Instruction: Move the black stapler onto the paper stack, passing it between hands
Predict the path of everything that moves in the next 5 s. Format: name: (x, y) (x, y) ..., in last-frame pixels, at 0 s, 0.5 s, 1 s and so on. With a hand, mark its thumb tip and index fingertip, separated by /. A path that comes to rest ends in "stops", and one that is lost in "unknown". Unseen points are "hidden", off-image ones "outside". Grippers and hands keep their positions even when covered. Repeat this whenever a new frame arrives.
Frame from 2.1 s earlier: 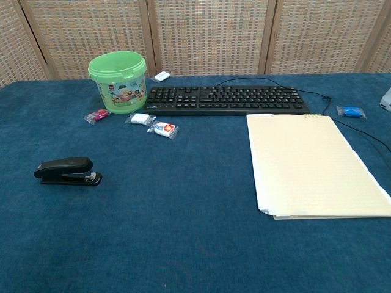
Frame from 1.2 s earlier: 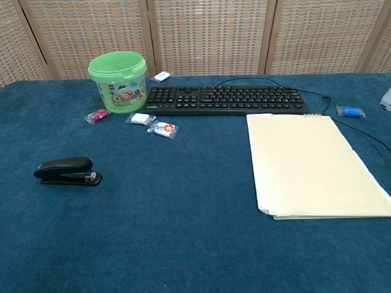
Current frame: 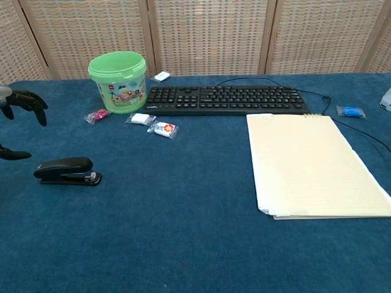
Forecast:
black stapler: (67, 172) (67, 172) (67, 172) (69, 169) (98, 129) (164, 120) (219, 138) (232, 151) (230, 159) stops
left robot hand: (30, 155)/(45, 125) (55, 174)/(68, 146) (65, 179)/(81, 161) (70, 176)/(87, 155) (97, 138)/(117, 115) (166, 128)/(186, 109) (221, 150)/(239, 126) (228, 161)/(248, 136) (224, 163)/(257, 124) (188, 143)/(218, 89) (71, 116)/(88, 48)

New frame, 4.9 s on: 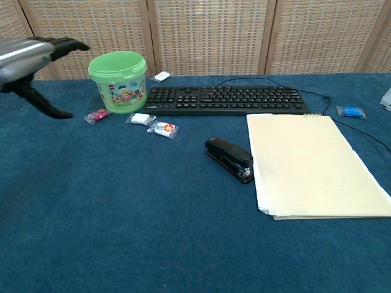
black stapler: (230, 159) (230, 159) (230, 159) (230, 159) (230, 159) (230, 159) (230, 159) (230, 159) (231, 156) (233, 154) (261, 136)
right robot hand: outside outside (390, 125)/(374, 70) (245, 142)/(231, 78) (227, 155)/(223, 99) (223, 167)/(220, 118) (226, 175)/(224, 130) (232, 174)/(230, 135) (238, 168)/(243, 144) (244, 163)/(250, 143) (270, 145)/(280, 125)

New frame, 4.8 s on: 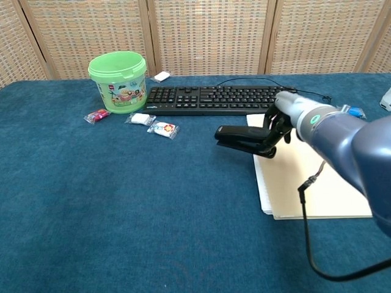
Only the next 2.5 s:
black stapler: (247, 140) (282, 131) (301, 141) (307, 151) (309, 154) (309, 154)
right robot hand: (255, 150)/(266, 128) (291, 139)/(301, 120) (309, 150)/(320, 129) (327, 166)/(330, 134) (357, 156)/(359, 105) outside

